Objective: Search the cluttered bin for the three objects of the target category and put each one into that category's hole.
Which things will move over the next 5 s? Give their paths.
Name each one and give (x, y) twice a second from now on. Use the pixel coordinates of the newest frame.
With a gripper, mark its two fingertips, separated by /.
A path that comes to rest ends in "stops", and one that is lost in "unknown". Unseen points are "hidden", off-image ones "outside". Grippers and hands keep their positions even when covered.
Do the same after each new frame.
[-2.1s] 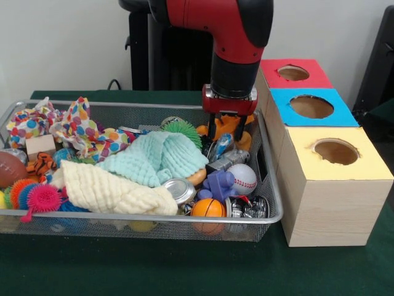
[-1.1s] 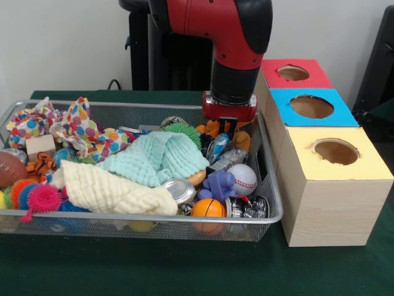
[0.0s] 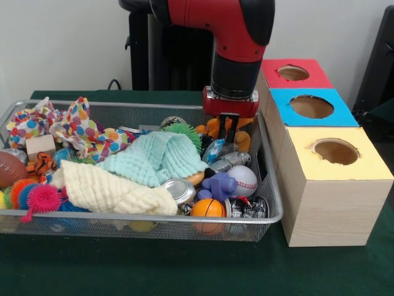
crushed black can: (209, 142) (209, 142) (209, 143) (210, 143) (210, 143) (210, 143) (211, 144) (211, 144) (213, 145) (214, 143) (217, 139)
gripper: (222, 142)/(222, 142) (233, 139)/(213, 138) (233, 138)/(213, 137) (225, 137)/(205, 136) (220, 134)/(200, 133) (225, 134)/(205, 133) (228, 135)/(208, 135) (227, 137)/(207, 137) (223, 143)/(202, 142) (220, 150)/(199, 148) (223, 152)/(204, 151)

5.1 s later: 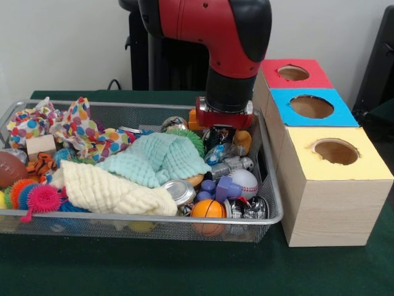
crushed plastic bottle with blue label: (222, 153) (223, 152) (222, 150) (233, 149) stops
gripper: (222, 152)/(208, 151) (219, 153)/(212, 153) (224, 153)/(205, 152) (232, 141)/(211, 140) (225, 132)/(225, 132) (227, 132)/(227, 132) (228, 133)/(228, 133) (228, 133)/(228, 133) (228, 133)/(228, 133) (232, 134)/(226, 134) (241, 134)/(220, 133)

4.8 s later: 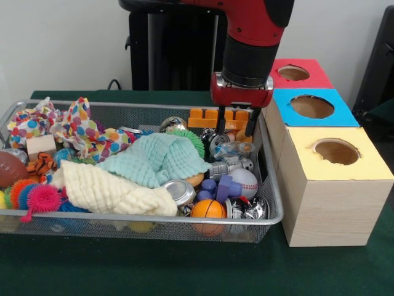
gripper: (241, 134)/(220, 133) (242, 135)/(220, 134) (241, 141)/(221, 140) (242, 144)/(221, 143) (242, 144)/(222, 143) (242, 144)/(221, 143) (234, 135)/(212, 134) (227, 139)/(204, 138) (240, 150)/(218, 151) (249, 157)/(235, 158) (248, 157)/(248, 157)

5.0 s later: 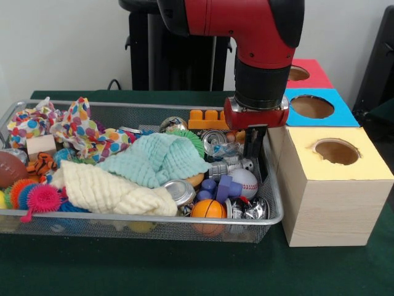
crushed plastic bottle with blue label: (230, 150) (230, 150) (231, 150) (232, 150) (232, 150) (229, 149) (226, 147) (225, 146) (224, 143) (217, 141) (211, 139)
long orange building block: (219, 120) (219, 120) (219, 120) (219, 120) (219, 120) (219, 120) (218, 120) (218, 120) (216, 120) (212, 118) (211, 119)
crushed gold can: (173, 126) (173, 126) (173, 126) (173, 126) (173, 126) (173, 126) (173, 126) (172, 126) (171, 126) (168, 126) (162, 126)
gripper: (249, 157)/(249, 157) (248, 157)/(248, 157) (250, 155)/(229, 157) (251, 155)/(230, 157) (251, 154)/(230, 156) (245, 154)/(224, 156) (240, 156)/(219, 157) (240, 153)/(220, 155) (238, 148)/(218, 150) (226, 143)/(205, 144) (203, 138)/(183, 138)

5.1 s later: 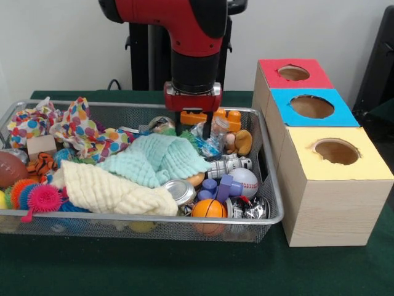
crushed plastic bottle with blue label: (209, 138) (214, 142) (217, 144) (217, 145) (216, 145) (215, 147) (216, 150) stops
gripper: (200, 138)/(180, 138) (191, 135)/(171, 135) (213, 133)/(193, 134) (228, 132)/(208, 134) (221, 134)/(201, 136) (218, 135)/(199, 137) (213, 138)/(213, 138) (219, 139)/(219, 139) (218, 139)/(218, 139) (227, 138)/(209, 141) (227, 138)/(208, 140)

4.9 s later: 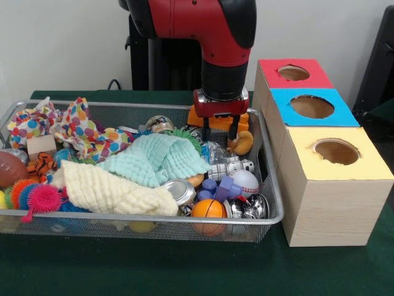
crushed plastic bottle with blue label: (215, 153) (215, 153) (215, 152) (215, 152) (215, 152) (215, 153) (213, 156) (212, 159) stops
long orange building block: (218, 118) (218, 118) (217, 117) (215, 115) (215, 116) (220, 120) (219, 123) (222, 125) stops
crushed silver can: (231, 168) (231, 168) (230, 168) (230, 168) (230, 168) (230, 168) (231, 166) (232, 160) stops
crushed black can: (197, 136) (197, 136) (197, 136) (198, 136) (198, 136) (197, 136) (193, 134) (190, 133) stops
gripper: (227, 138)/(208, 140) (226, 139)/(207, 141) (225, 136)/(207, 138) (223, 132)/(204, 133) (225, 133)/(206, 134) (229, 140)/(210, 142) (225, 145)/(206, 146) (220, 150)/(202, 151) (216, 155)/(197, 156) stops

